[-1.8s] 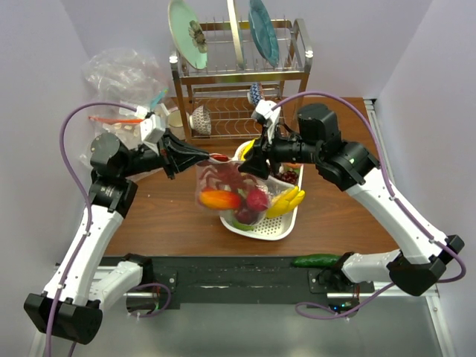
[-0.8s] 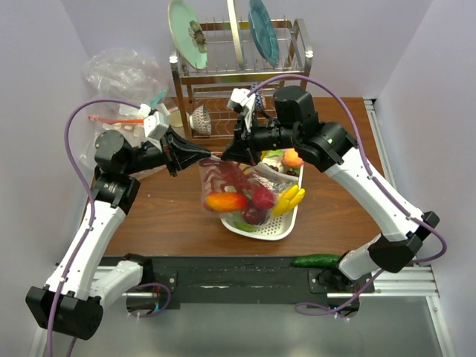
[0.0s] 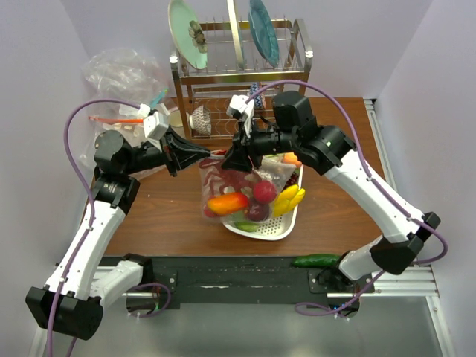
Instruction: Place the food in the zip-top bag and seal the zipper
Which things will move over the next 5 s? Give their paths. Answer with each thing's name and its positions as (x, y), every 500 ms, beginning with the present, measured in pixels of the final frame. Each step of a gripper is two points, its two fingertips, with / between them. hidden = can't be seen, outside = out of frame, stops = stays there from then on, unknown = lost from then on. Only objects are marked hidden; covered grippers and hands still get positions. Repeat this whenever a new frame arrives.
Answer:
clear zip-top bag with toy food: (242, 186) (242, 188) (242, 190) (244, 191) (244, 192) (244, 192) (244, 192) (245, 190) (225, 184) (177, 154) (223, 184)
robot's left gripper: (210, 151)/(210, 151) (209, 154)/(209, 154) (210, 157)/(210, 157) (211, 158)/(211, 158) (211, 159)/(211, 159) (211, 159)/(211, 159) (212, 156)/(212, 156) (220, 152)/(220, 152) (222, 138)/(222, 138) (226, 134)/(226, 134) (226, 132)/(226, 132)
robot's right gripper: (222, 165)/(225, 157) (231, 166)/(233, 155) (222, 161)/(223, 156) (224, 160)/(225, 155) (226, 163)/(226, 158) (225, 161)/(225, 161) (223, 160)/(223, 160) (226, 158)/(226, 158) (229, 154)/(229, 154) (220, 166)/(220, 166) (239, 158)/(239, 157)

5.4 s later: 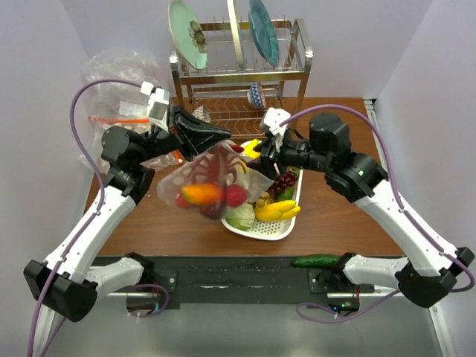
clear zip-top bag with toy food: (215, 181) (213, 177) (215, 184) (230, 182) (254, 176) (259, 179) (257, 181) (256, 181) (254, 182) (253, 182) (254, 188)
robot's left gripper: (230, 132)/(230, 132) (229, 131)/(229, 131) (228, 133)/(228, 133) (227, 136)/(227, 136) (209, 113)/(220, 130) (222, 124)/(235, 146) (229, 126)/(245, 141) (234, 128)/(252, 139) (241, 130)/(251, 139) (251, 137)/(251, 137) (232, 120)/(251, 139)
robot's right gripper: (247, 163)/(252, 150) (239, 159)/(244, 146) (245, 164)/(248, 151) (241, 166)/(241, 166) (258, 149)/(258, 149) (261, 163)/(261, 163) (258, 161)/(258, 161) (257, 162)/(257, 162) (254, 160)/(254, 160) (254, 162)/(254, 162) (252, 158)/(252, 158)

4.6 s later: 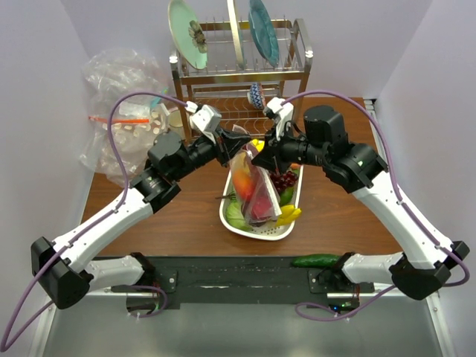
clear zip-top bag with toy food: (253, 182) (254, 190) (255, 197) (256, 202) (257, 202) (255, 197) (248, 193) (239, 190) (245, 195) (254, 194) (257, 201)
robot's left gripper: (250, 137)/(250, 137) (236, 123)/(253, 151) (250, 136)/(249, 173) (252, 162)/(252, 172) (253, 166)/(252, 172) (250, 165)/(250, 167) (242, 158)/(243, 160) (235, 160)/(235, 163) (240, 165)/(240, 167) (232, 141)/(235, 169) (220, 156)/(226, 186)
robot's right gripper: (253, 160)/(253, 160) (253, 159)/(253, 159) (253, 170)/(253, 170) (253, 171)/(253, 171) (254, 171)/(254, 171) (253, 167)/(253, 167) (258, 162)/(258, 162) (263, 171)/(271, 158) (249, 169)/(249, 167) (254, 172)/(254, 172) (258, 179)/(258, 179)

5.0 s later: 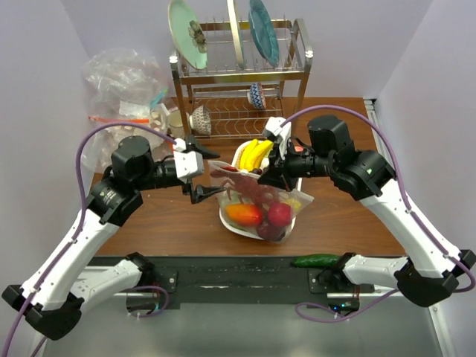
clear zip-top bag with toy food: (257, 202) (256, 201) (256, 202) (257, 202) (261, 199) (268, 199) (284, 196) (275, 192) (262, 188) (255, 186) (256, 187)
robot's left gripper: (220, 156)/(226, 186) (217, 159)/(222, 187) (226, 158)/(228, 179) (229, 162)/(230, 172) (233, 165)/(232, 171) (243, 163)/(242, 168) (251, 176)/(251, 179) (244, 169)/(244, 172) (235, 154)/(236, 164) (194, 118)/(210, 141) (186, 139)/(202, 149)
robot's right gripper: (258, 179)/(258, 179) (254, 179)/(254, 179) (251, 177)/(251, 177) (251, 178)/(251, 178) (251, 177)/(251, 177) (255, 172)/(255, 172) (258, 168)/(258, 168) (254, 163)/(254, 163) stops

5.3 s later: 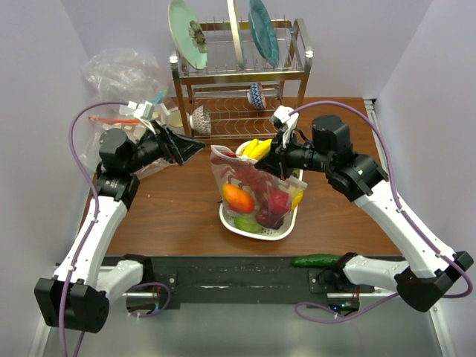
clear zip-top bag with toy food: (255, 187) (254, 187) (254, 188) (256, 190) (259, 192) (262, 195) (263, 196) (263, 196) (266, 198) (267, 201) (267, 202)
robot's left gripper: (193, 139)/(204, 143) (203, 141)/(212, 140) (209, 143)/(217, 141) (222, 148)/(222, 148) (227, 150)/(227, 150) (233, 148)/(233, 148) (233, 148)/(233, 148) (234, 149)/(234, 149) (238, 152)/(238, 152) (238, 158)/(238, 158) (237, 160)/(237, 160)
robot's right gripper: (256, 164)/(256, 164) (255, 164)/(255, 164) (254, 165)/(254, 165) (254, 165)/(254, 165) (251, 169)/(255, 163) (239, 157)/(240, 154) (239, 163)/(239, 162) (239, 163)/(239, 163) (244, 169)/(244, 169) (248, 175)/(248, 175) (251, 178)/(252, 175)

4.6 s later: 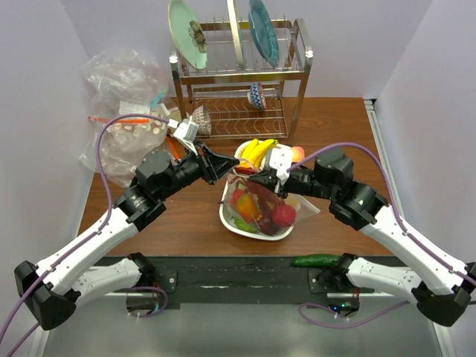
clear zip-top bag with toy food: (267, 202) (266, 202) (266, 202) (265, 200) (262, 191) (267, 193) (265, 193) (264, 191) (261, 191) (257, 189) (254, 185)
robot's left gripper: (238, 159)/(238, 159) (236, 160)/(236, 160) (235, 161)/(235, 161) (234, 161)/(234, 161) (234, 151)/(234, 151) (246, 152)/(246, 152) (242, 151)/(242, 151) (238, 150)/(238, 150) (241, 143)/(241, 143) (238, 144)/(238, 144) (235, 142)/(235, 142)
robot's right gripper: (249, 178)/(249, 178) (251, 177)/(251, 174) (248, 177)/(249, 171) (245, 173)/(245, 172) (241, 161)/(241, 161) (246, 164)/(246, 164) (243, 163)/(243, 162) (239, 163)/(239, 163) (243, 159)/(243, 158) (238, 160)/(238, 160) (233, 157)/(233, 157)

